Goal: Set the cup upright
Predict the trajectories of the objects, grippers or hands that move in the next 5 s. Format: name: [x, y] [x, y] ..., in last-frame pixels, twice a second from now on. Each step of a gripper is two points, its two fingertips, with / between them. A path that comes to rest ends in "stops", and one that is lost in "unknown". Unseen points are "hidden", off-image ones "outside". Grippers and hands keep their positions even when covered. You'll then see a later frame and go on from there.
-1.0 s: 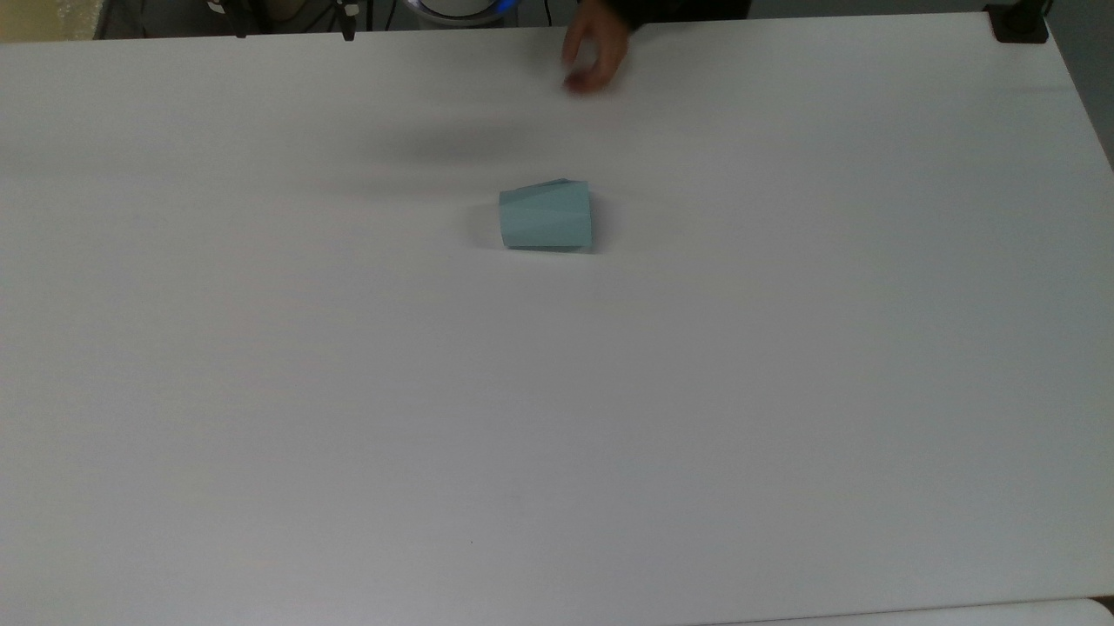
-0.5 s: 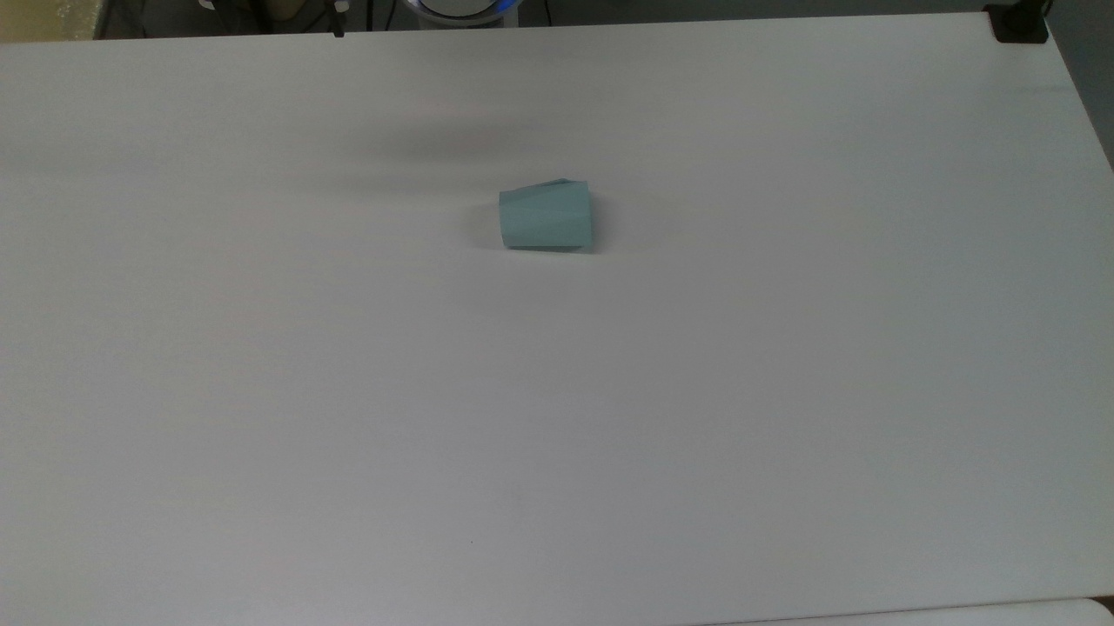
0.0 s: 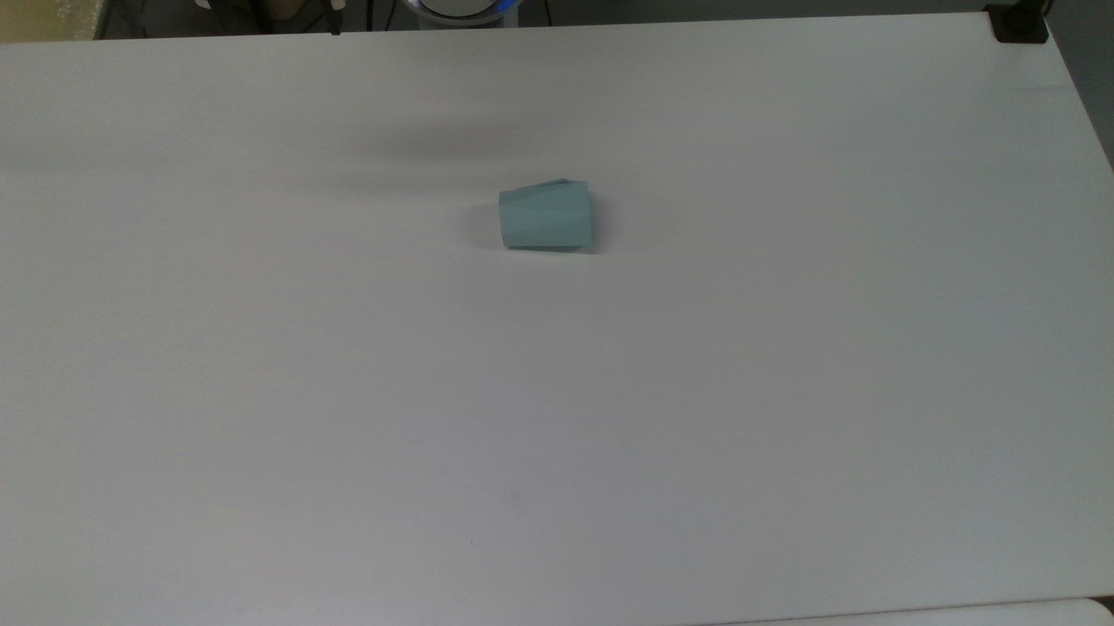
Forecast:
teal hexagonal cup: [547, 216] [547, 216] [547, 216] [547, 216] [547, 216] [547, 216] [547, 216] [547, 216] [548, 217] [559, 221] [546, 187]
black robot gripper: [226, 31]/[334, 33] [260, 35]/[370, 34] [425, 51]/[531, 58] [522, 99]/[607, 123] [577, 120]/[640, 145] [584, 155]/[631, 184] [569, 175]/[611, 209] [556, 190]/[586, 215] [555, 202]/[565, 210] [555, 205]/[564, 210] [526, 168]/[535, 173]

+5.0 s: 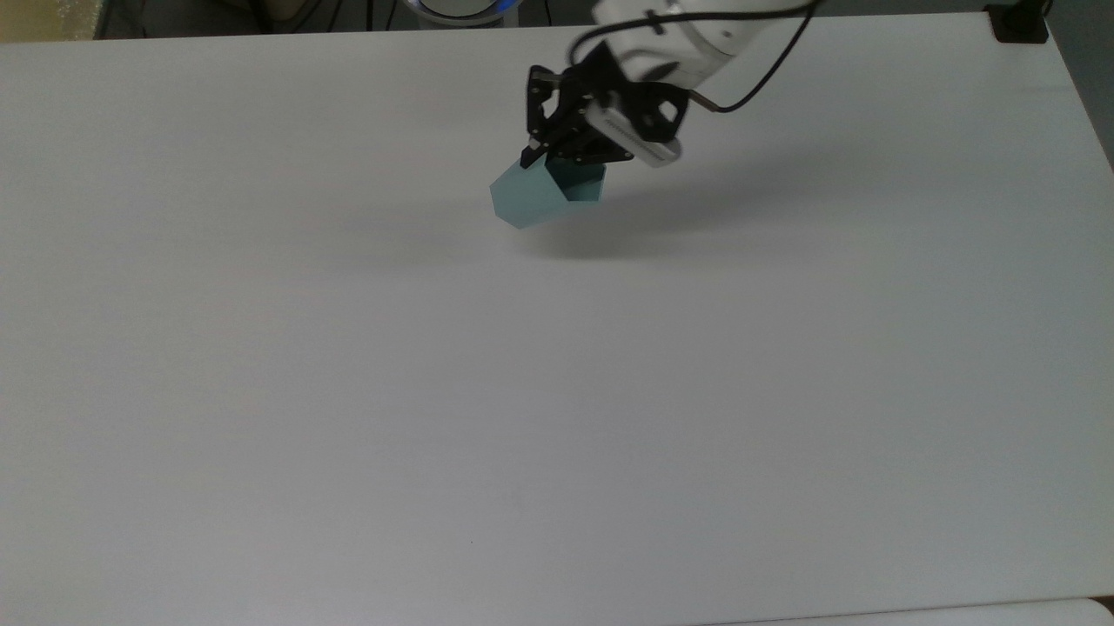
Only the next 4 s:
teal hexagonal cup: [545, 184] [510, 195] [469, 207] [466, 228] [461, 242] stops
black robot gripper: [524, 165]/[533, 170] [470, 191]/[479, 195] [428, 206]/[436, 206] [425, 224]/[433, 224] [421, 240]/[429, 240] [406, 235]/[443, 246] [380, 197]/[461, 219] [263, 54]/[367, 57] outside

